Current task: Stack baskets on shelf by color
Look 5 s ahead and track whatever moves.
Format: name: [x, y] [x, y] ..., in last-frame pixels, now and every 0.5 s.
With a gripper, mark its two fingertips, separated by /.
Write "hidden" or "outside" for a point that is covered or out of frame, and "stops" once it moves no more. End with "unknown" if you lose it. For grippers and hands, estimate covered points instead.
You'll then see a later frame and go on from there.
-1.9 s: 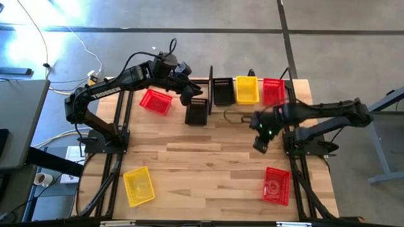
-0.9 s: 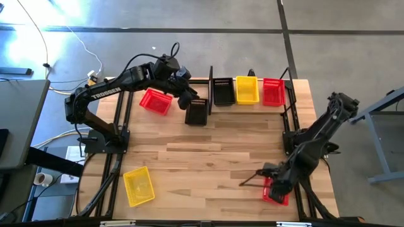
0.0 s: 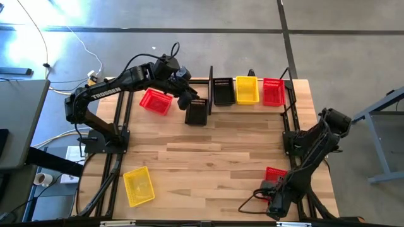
red plastic basket: [276, 186] [276, 186] [260, 185] [259, 140] [262, 103] [270, 86] [274, 85] [274, 87] [274, 90] stops
robot's right gripper: [272, 206]/[273, 201] [272, 204]/[272, 203] [257, 197]/[257, 197] [252, 156]/[252, 156] [258, 115]/[258, 115] [268, 99]/[268, 99] [274, 98]/[274, 98] [275, 100]/[275, 100] stops

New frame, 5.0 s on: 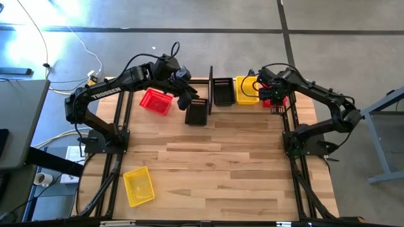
black plastic basket: [196, 112] [196, 112] [196, 112] [196, 112] [196, 112] [196, 112] [194, 114] [193, 116] [194, 117] [196, 124] [198, 128]
robot's left gripper: [197, 93]/[199, 97] [197, 92]/[199, 97] [188, 92]/[191, 96] [184, 98]/[188, 100] [182, 104]/[186, 107] [182, 109]/[186, 111] [182, 111]/[186, 113] [184, 113]/[184, 113] [184, 113]/[185, 113] [186, 124]/[186, 124] [186, 129]/[186, 129]
robot's right gripper: [275, 102]/[275, 99] [275, 104]/[276, 99] [266, 111]/[269, 107] [252, 117]/[254, 114] [246, 129]/[248, 125] [246, 137]/[248, 133] [245, 143]/[247, 139] [245, 145]/[247, 140] [236, 147]/[236, 142] [225, 144]/[224, 138] [217, 149]/[215, 141]

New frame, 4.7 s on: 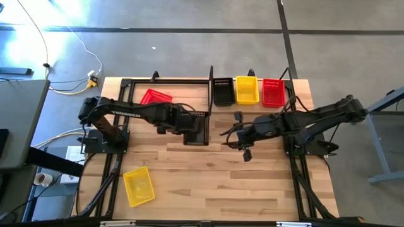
black plastic basket: [196, 128] [199, 128] [201, 128] [204, 129] [209, 133] [213, 137] [225, 137] [234, 114] [233, 92] [228, 86] [225, 87]
robot's left gripper: [186, 128]/[186, 128] [186, 130]/[187, 130] [190, 130]/[190, 130] [194, 130]/[194, 130] [195, 128]/[197, 128] [193, 123]/[198, 126] [192, 113]/[196, 117] [190, 105]/[193, 109] [185, 96]/[189, 99] [180, 89]/[184, 92] [180, 88]/[184, 91]
robot's right gripper: [222, 143]/[220, 136] [212, 152]/[210, 144] [205, 152]/[203, 145] [206, 147]/[205, 144] [207, 146]/[207, 146] [213, 149]/[213, 149] [222, 152]/[222, 152] [234, 124]/[234, 124] [234, 103]/[234, 103] [234, 99]/[234, 99] [228, 100]/[228, 100]

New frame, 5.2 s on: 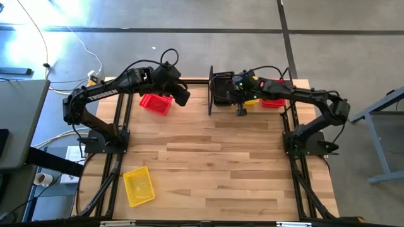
robot's left gripper: [180, 88]/[184, 91] [180, 88]/[184, 91] [180, 88]/[184, 91] [180, 88]/[184, 91] [173, 104]/[177, 107] [162, 127]/[167, 130] [150, 151]/[155, 153] [138, 167]/[143, 169] [131, 179]/[137, 180] [123, 186]/[129, 187] [124, 188]/[130, 189]
robot's right gripper: [228, 99]/[228, 99] [226, 100]/[226, 100] [227, 99]/[227, 98] [228, 100]/[228, 96] [233, 99]/[235, 95] [230, 114]/[231, 110] [228, 131]/[229, 126] [229, 141]/[230, 137] [230, 144]/[230, 139] stops

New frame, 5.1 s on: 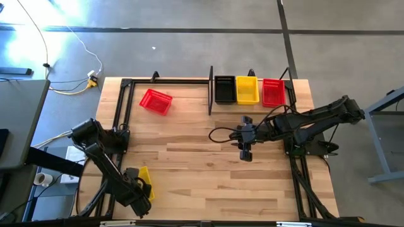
yellow plastic basket: [139, 187] [144, 189] [173, 172] [195, 152] [208, 136] [215, 129] [217, 127] [217, 127] [220, 133] [231, 138] [242, 120]
robot's left gripper: [124, 188]/[130, 189] [133, 188]/[134, 188] [164, 176]/[164, 176] [184, 151]/[184, 151] [199, 137]/[199, 137] [206, 130]/[206, 130] [207, 129]/[207, 129] [206, 126]/[208, 126] [205, 122]/[209, 124] [205, 120]/[208, 123] [204, 113]/[207, 116]
robot's right gripper: [231, 144]/[232, 139] [232, 145]/[232, 140] [228, 153]/[227, 148] [228, 158]/[225, 153] [225, 156]/[222, 151] [222, 151]/[220, 146] [222, 147]/[221, 143] [221, 142]/[221, 142] [221, 144]/[221, 144] [231, 151]/[231, 151] [245, 133]/[245, 133]

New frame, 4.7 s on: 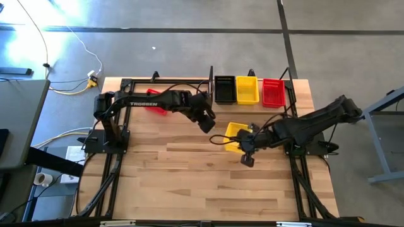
yellow plastic basket: [237, 138] [246, 109] [255, 79] [252, 75] [249, 82] [248, 86] stops
robot's left gripper: [205, 119]/[208, 122] [202, 104]/[205, 107] [196, 91]/[200, 93] [194, 86]/[198, 89] [194, 86]/[197, 88] [194, 86]/[197, 89] [194, 87]/[197, 89] [194, 87]/[197, 89] [190, 88]/[194, 91] [162, 90]/[166, 92] [150, 95]/[155, 96]
robot's right gripper: [238, 148]/[238, 148] [249, 118]/[249, 118] [255, 92]/[255, 92] [251, 91]/[251, 91] [252, 97]/[252, 97] [251, 98]/[251, 98] [252, 97]/[252, 97] [252, 99]/[252, 97] [254, 96]/[255, 92] stops

